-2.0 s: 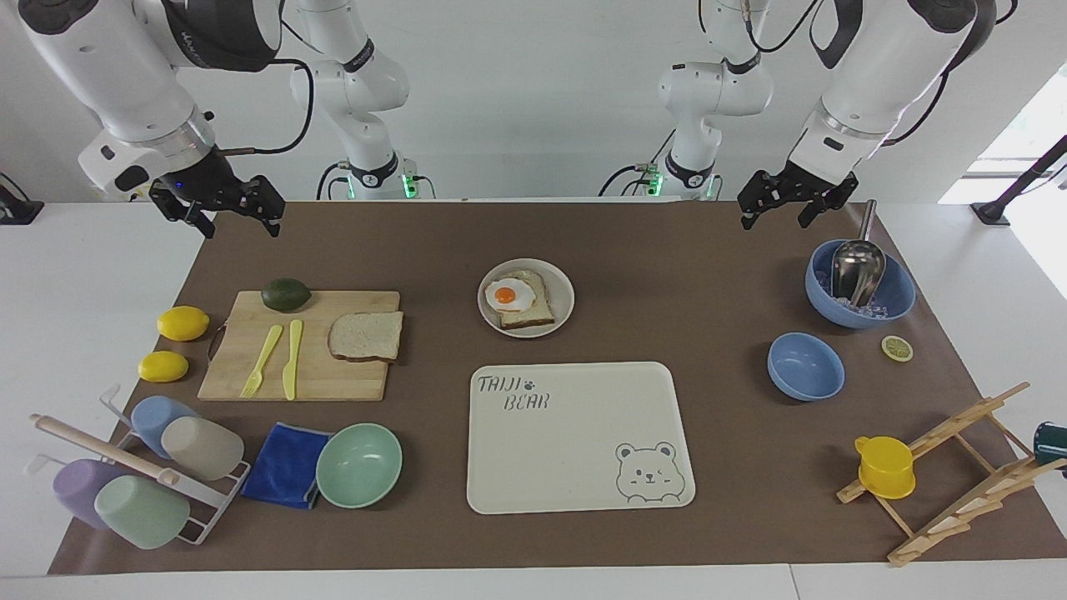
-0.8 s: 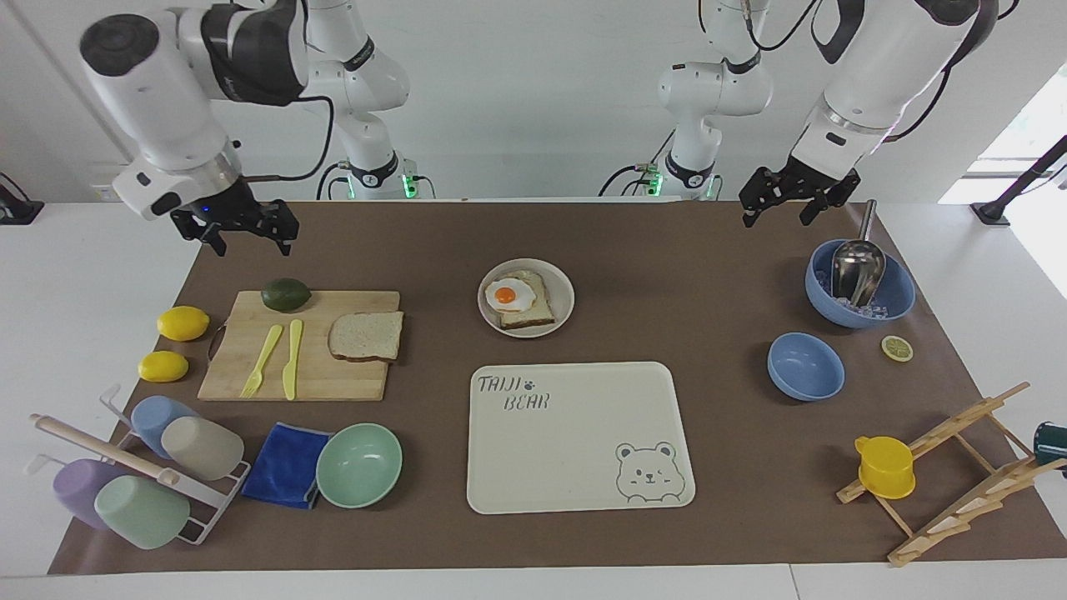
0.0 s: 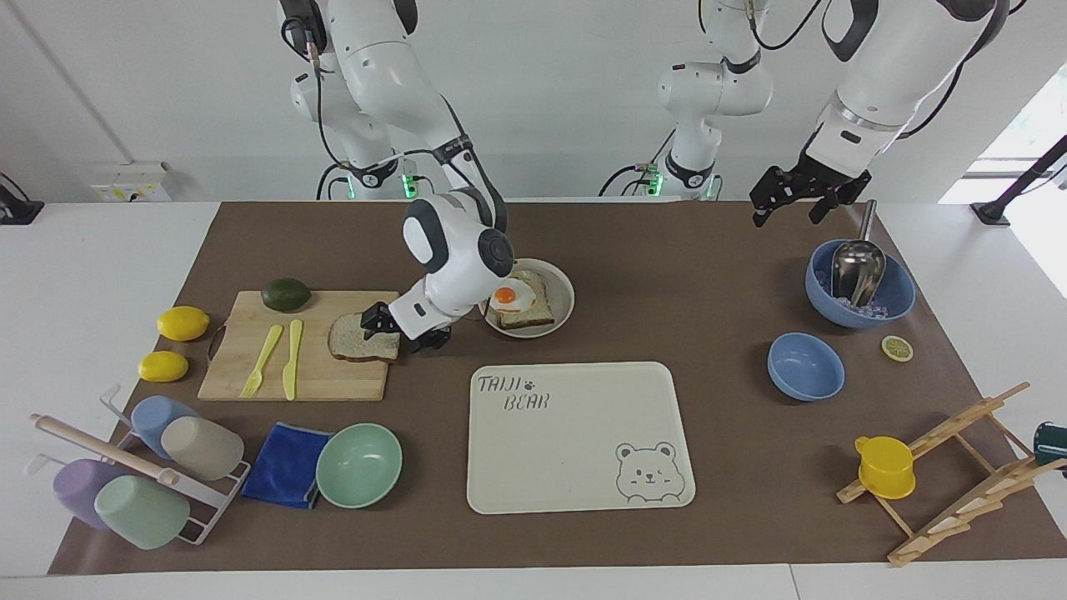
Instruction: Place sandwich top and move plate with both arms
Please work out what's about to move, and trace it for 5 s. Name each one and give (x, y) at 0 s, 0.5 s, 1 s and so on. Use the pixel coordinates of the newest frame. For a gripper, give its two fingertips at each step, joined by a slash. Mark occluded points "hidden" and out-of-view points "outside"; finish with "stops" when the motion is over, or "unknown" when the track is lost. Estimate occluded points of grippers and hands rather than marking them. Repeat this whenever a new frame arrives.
plain bread slice: (365, 337) (363, 337) (363, 337) (362, 335) (391, 288) (417, 229) (437, 248) (494, 278) (509, 281) (510, 288) (515, 290)
robot's right gripper: (368, 336)/(410, 349) (372, 340)/(407, 350) (375, 338)/(403, 346) (385, 336)/(391, 338) (404, 279)/(408, 280) (436, 217)/(440, 219) (449, 237)/(453, 238) (507, 271)/(510, 271) (527, 274)/(530, 275) (528, 283)/(533, 284) (527, 277)/(562, 281)

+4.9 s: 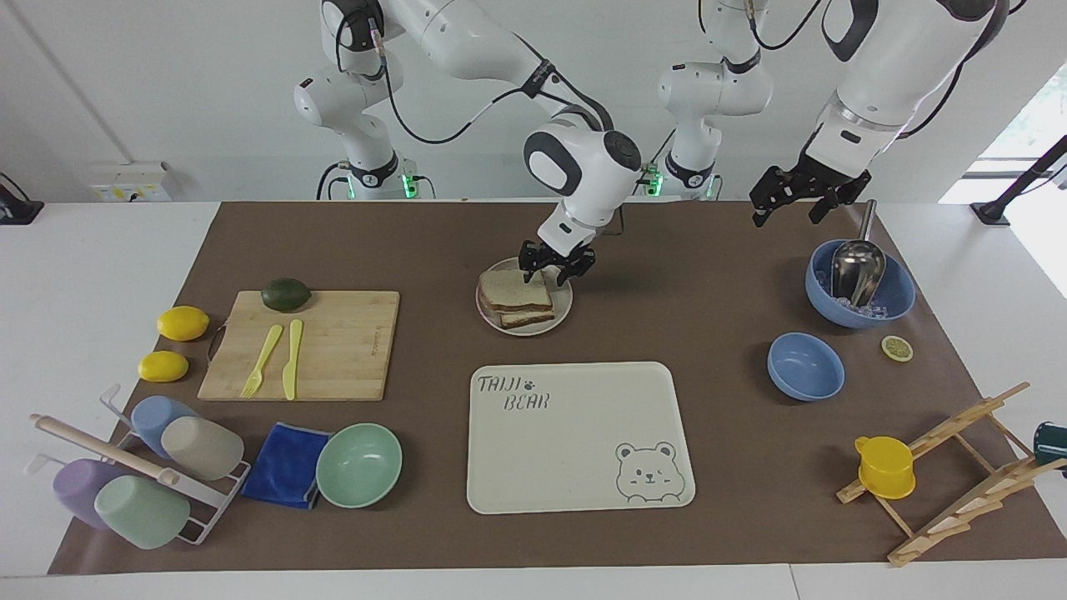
robot's left gripper: (761, 222)/(814, 218) (761, 222)/(814, 218) (761, 222)/(813, 218) (757, 221)/(810, 218) (749, 222)/(800, 218) (681, 247)/(729, 249) (599, 277)/(643, 278) (573, 278)/(614, 280) (560, 276)/(594, 277) (558, 278)/(585, 278) (554, 283)/(576, 283)
robot's right gripper: (527, 280)/(556, 284) (437, 281)/(490, 287) (297, 250)/(355, 255) (243, 233)/(305, 235) (234, 237)/(293, 238) (220, 233)/(280, 233) (218, 233)/(277, 231) (228, 232)/(287, 229) (227, 233)/(287, 231) (207, 233)/(266, 232) (205, 233)/(264, 232)

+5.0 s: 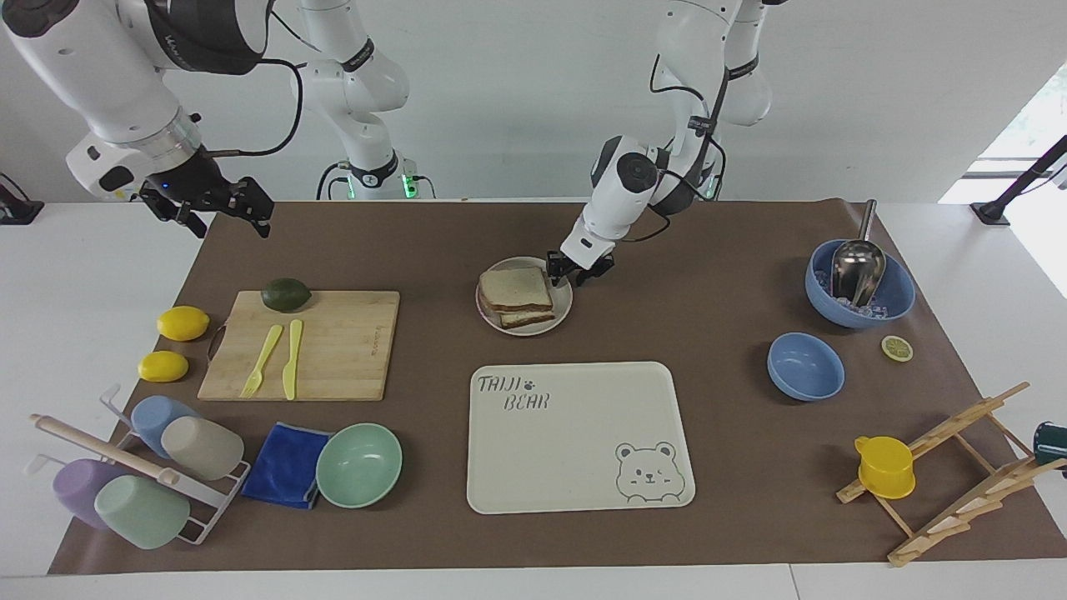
plain bread slice: (515, 290) (513, 290) (510, 284) (514, 285) (545, 306) (573, 369) (584, 415) (584, 425) stops
round white plate: (523, 297) (522, 297) (519, 292) (525, 293) (557, 314) (585, 377) (595, 423) (595, 434) stops
bread slice with fried egg: (523, 298) (521, 300) (517, 294) (521, 295) (553, 318) (581, 383) (592, 429) (591, 439) stops
robot's left gripper: (554, 283)/(576, 283) (553, 281)/(565, 281) (558, 283)/(560, 283) (569, 283)/(571, 283) (606, 295)/(608, 295) (633, 353)/(635, 352) (646, 402)/(648, 402) (640, 409)/(642, 408) (634, 406)/(659, 398) (694, 387)/(736, 375) (774, 304)/(821, 293)

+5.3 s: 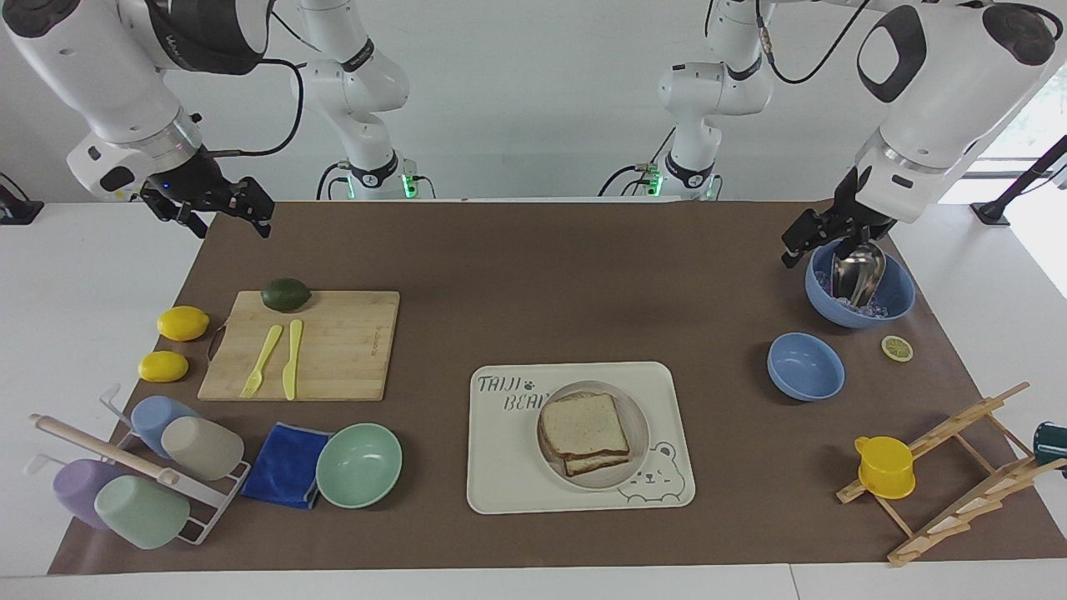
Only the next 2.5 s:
robot's left gripper: (791, 250)/(841, 242) (785, 213)/(834, 206) (792, 212)/(846, 211) stops

